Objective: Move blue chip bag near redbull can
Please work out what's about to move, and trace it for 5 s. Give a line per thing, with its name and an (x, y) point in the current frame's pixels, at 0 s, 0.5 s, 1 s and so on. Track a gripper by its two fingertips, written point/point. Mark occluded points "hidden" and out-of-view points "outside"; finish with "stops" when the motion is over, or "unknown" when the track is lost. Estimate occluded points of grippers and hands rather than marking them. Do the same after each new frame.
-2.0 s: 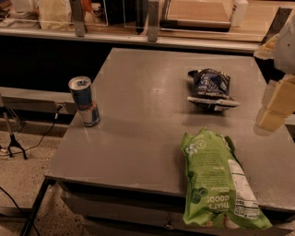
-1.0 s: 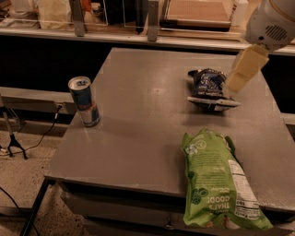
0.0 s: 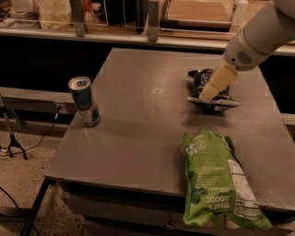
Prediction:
blue chip bag: (212, 90) (212, 90) (210, 90) (208, 90) (206, 90) (204, 90) (199, 86) (193, 80) (179, 77) (162, 77) (148, 77)
robot gripper with yellow fingers: (204, 100)/(222, 53) (199, 109)/(217, 64) (197, 108)/(209, 71) (197, 103)/(202, 75) (198, 100)/(200, 77) (198, 97)/(198, 78) (197, 91)/(196, 74) (196, 85)/(194, 66) (185, 84)/(182, 62) (170, 85)/(165, 62) (155, 86)/(149, 64)

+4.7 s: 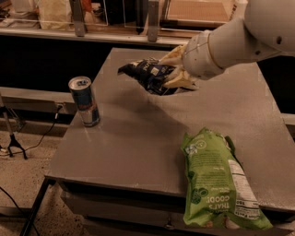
blue chip bag: (157, 77) (144, 78) (133, 78) (127, 79) (125, 81) (120, 83) (113, 88) (113, 90) (113, 93) (113, 95) (114, 95)
robot gripper with yellow fingers: (165, 85)/(159, 62) (151, 86)/(145, 64) (139, 85)/(132, 64) (133, 85)/(126, 65) (131, 87)/(124, 66) (126, 89)/(119, 69) (118, 91)/(111, 72) (118, 93)/(111, 74) (118, 96)/(111, 77) (120, 104)/(109, 70) (125, 115)/(110, 52)

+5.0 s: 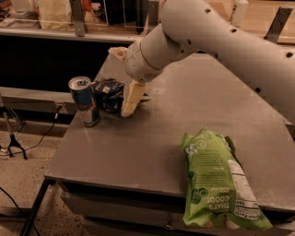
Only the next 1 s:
robot gripper with yellow fingers: (125, 115)/(110, 52) (139, 111)/(124, 44) (158, 97)/(142, 25)

